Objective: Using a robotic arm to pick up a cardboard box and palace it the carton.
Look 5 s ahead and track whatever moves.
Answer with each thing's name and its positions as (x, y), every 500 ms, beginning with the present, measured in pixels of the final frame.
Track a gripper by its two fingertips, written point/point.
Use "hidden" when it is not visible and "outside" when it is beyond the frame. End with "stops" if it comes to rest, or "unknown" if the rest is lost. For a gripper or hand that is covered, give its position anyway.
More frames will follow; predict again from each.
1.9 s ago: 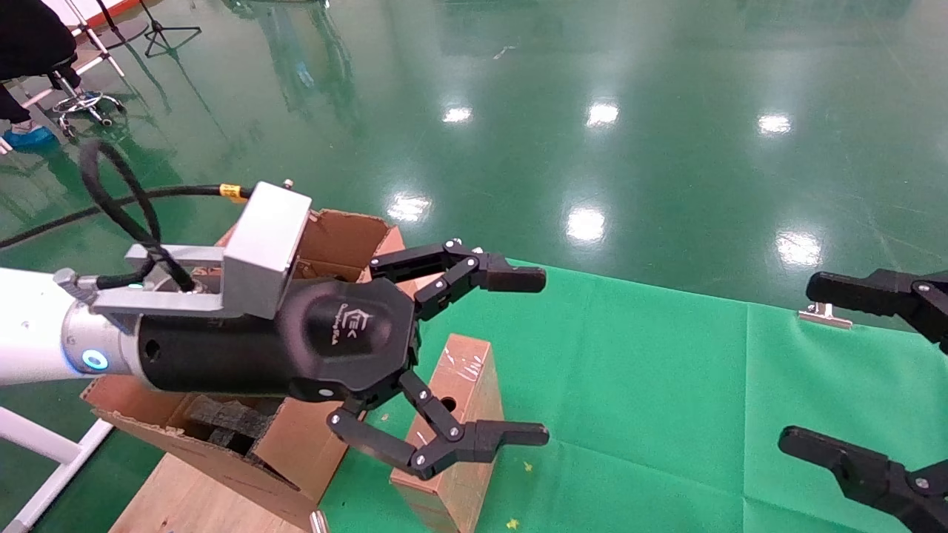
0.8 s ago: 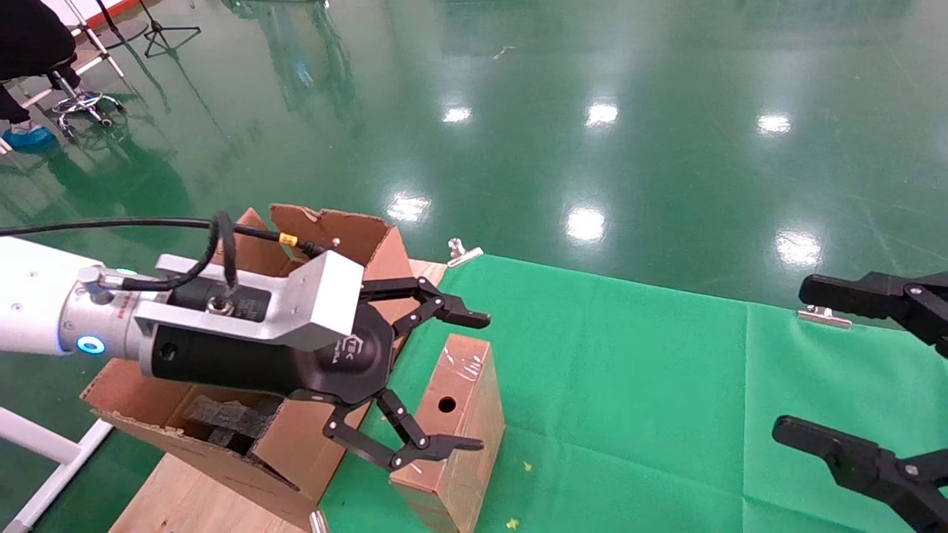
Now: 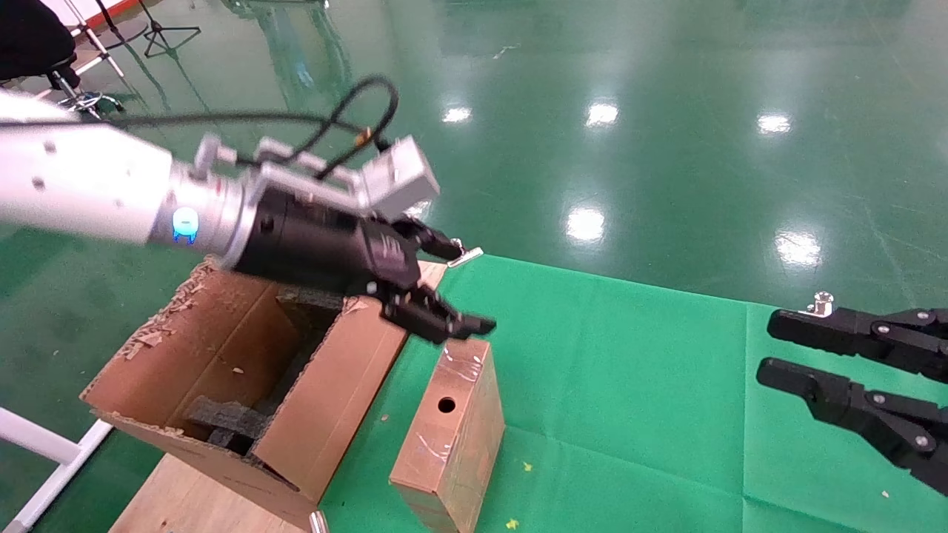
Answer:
small cardboard box: (449, 434) (449, 434) (449, 434) (449, 434) (449, 434) (441, 408) (412, 309) (371, 218) (175, 233) (201, 304) (219, 337)
robot's left gripper: (482, 345)/(463, 283) (463, 376)/(434, 326) (470, 420)/(439, 367) (466, 447)/(437, 392) (465, 450)/(436, 396) (466, 443)/(441, 398) (459, 386)/(445, 359) (365, 206)/(354, 190) (195, 193)/(184, 182) (194, 263)/(182, 256) (219, 307)/(207, 301)
robot's right gripper: (905, 426)/(917, 369) (903, 402)/(907, 388) (904, 398)/(905, 391) (904, 398)/(906, 391) (904, 400)/(907, 388) (905, 426)/(917, 368) (919, 464)/(942, 347) (936, 490)/outside stops

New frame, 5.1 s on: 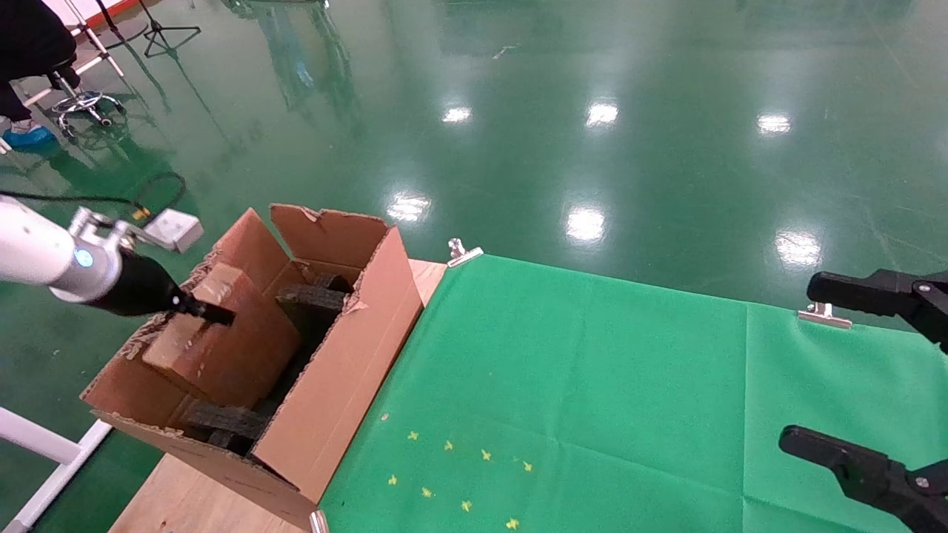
small cardboard box: (221, 341) (231, 352) (233, 351) (243, 357) (277, 389) stops
robot's left gripper: (222, 313)/(210, 307) (237, 340)/(226, 335) (239, 344)/(227, 338) (243, 343)/(221, 333) (287, 282)/(255, 263) (316, 268)/(284, 240) (382, 282)/(357, 246) (450, 308)/(433, 256) (497, 349)/(488, 272) (519, 425)/(524, 303) (520, 457)/(529, 317)

